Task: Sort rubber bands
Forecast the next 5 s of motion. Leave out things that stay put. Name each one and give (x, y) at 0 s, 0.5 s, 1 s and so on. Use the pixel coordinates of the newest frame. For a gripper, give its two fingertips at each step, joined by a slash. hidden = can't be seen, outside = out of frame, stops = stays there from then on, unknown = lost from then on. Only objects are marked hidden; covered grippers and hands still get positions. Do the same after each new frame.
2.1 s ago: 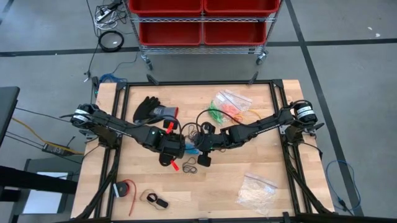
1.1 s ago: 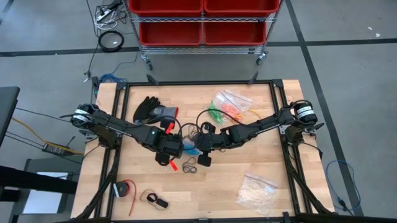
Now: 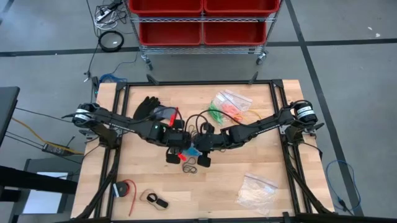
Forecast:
robot's left gripper: (185, 138)/(184, 145) (184, 141)/(184, 141) (177, 132)/(177, 138) (172, 131)/(172, 137) (173, 134)/(173, 134) (174, 135)/(174, 135) (178, 134)/(178, 136) (177, 133)/(176, 136) (190, 139)/(189, 142) (188, 144)/(187, 147) (189, 140)/(188, 143)

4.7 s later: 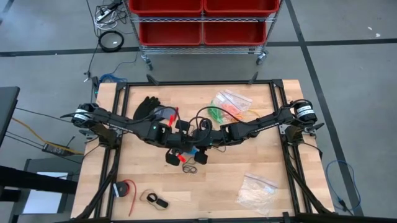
clear bag of blue rubber bands: (189, 148) (189, 148) (189, 152) (187, 151) (186, 151) (183, 150) (180, 149) (181, 148) (183, 150) (185, 152) (186, 152)
robot's left gripper: (189, 141)/(188, 144) (189, 139)/(188, 142) (187, 136)/(186, 139) (183, 142)/(182, 145) (180, 142)/(180, 142) (177, 141)/(177, 141) (166, 138)/(166, 138) (168, 138)/(168, 138) (173, 142)/(173, 142) (177, 144)/(177, 144) (178, 145)/(178, 145)

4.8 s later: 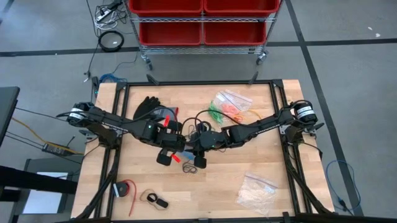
clear bag of blue rubber bands: (185, 152) (187, 151) (186, 151) (186, 151) (186, 151) (186, 152) (188, 146) (195, 129) (211, 115) (233, 103) (243, 109)
robot's left gripper: (178, 145)/(178, 145) (179, 147)/(179, 147) (178, 142)/(177, 146) (174, 146)/(174, 146) (172, 140)/(171, 147) (170, 145)/(170, 146) (171, 141)/(170, 144) (161, 139)/(161, 146) (168, 151)/(168, 158) (179, 155)/(180, 162) (179, 153)/(179, 159)
robot's right gripper: (185, 150)/(186, 145) (186, 147)/(187, 147) (188, 147)/(188, 147) (188, 147)/(188, 147) (189, 147)/(189, 147) (189, 147)/(189, 147) (188, 147)/(188, 147) (193, 132)/(193, 132) (225, 103)/(225, 103) (245, 99)/(245, 99) (238, 106)/(243, 103)

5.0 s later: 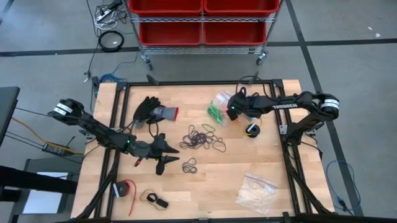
clear bag of blue rubber bands: (243, 109) (247, 107) (246, 103) (247, 100) (249, 98) (249, 98) (250, 99) stops
clear bag of green rubber bands: (221, 108) (221, 108) (221, 108) (220, 108) (216, 109) (213, 108) (214, 110) (215, 113) (214, 116) stops
clear bag of orange rubber bands: (234, 106) (234, 107) (234, 108) (234, 108) (230, 108) (226, 106) (225, 107) stops
robot's left gripper: (179, 153)/(179, 159) (179, 153)/(180, 159) (179, 152)/(180, 158) (180, 152)/(180, 158) (180, 151)/(180, 158) (181, 150)/(181, 156) (183, 136)/(184, 141) (183, 131)/(185, 136) stops
robot's right gripper: (238, 106)/(243, 103) (222, 108)/(227, 107) (226, 111)/(230, 109) (226, 111)/(230, 109) (224, 114)/(224, 114) (220, 110)/(220, 110) (221, 111)/(221, 111) (223, 114)/(223, 114) (221, 117)/(221, 117) (217, 118)/(220, 115) (213, 113)/(216, 109)

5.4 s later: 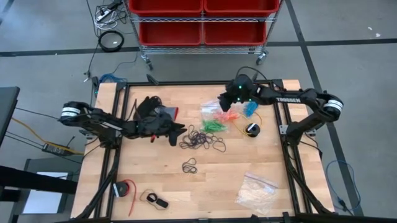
robot's left gripper: (185, 126)/(187, 130) (190, 131)/(192, 134) (191, 131)/(192, 135) (191, 131)/(192, 135) (191, 131)/(192, 135) (191, 131)/(192, 135) (192, 123)/(194, 126) (196, 118)/(198, 120) (197, 108)/(202, 110) (202, 109)/(207, 111) (199, 108)/(203, 109)
robot's right gripper: (218, 99)/(220, 97) (221, 104)/(223, 102) (221, 109)/(223, 107) (221, 104)/(222, 102) (222, 108)/(223, 107) (223, 108)/(223, 107) (217, 116)/(217, 116) (217, 115)/(217, 115) (216, 120)/(216, 120) (216, 122)/(216, 122) (216, 123)/(216, 123)

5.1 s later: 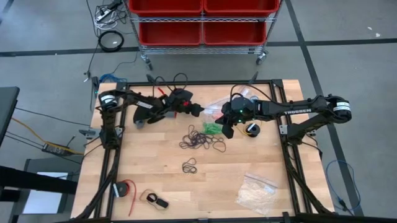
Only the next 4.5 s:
clear bag of green rubber bands: (213, 121) (213, 121) (213, 121) (212, 126) (212, 133) (210, 140) (209, 148) (210, 151) stops
robot's left gripper: (200, 108)/(204, 109) (202, 108)/(206, 109) (204, 109)/(208, 110) (213, 118)/(213, 118) (210, 125)/(210, 125) (202, 140)/(202, 140) (206, 156)/(206, 156) stops
robot's right gripper: (216, 123)/(216, 123) (215, 122)/(215, 122) (215, 122)/(215, 122) (215, 124)/(215, 124) (215, 121)/(215, 121) (218, 131)/(218, 129) (218, 142)/(217, 137) (219, 151)/(219, 147) (215, 156)/(214, 152) (212, 159)/(211, 155)

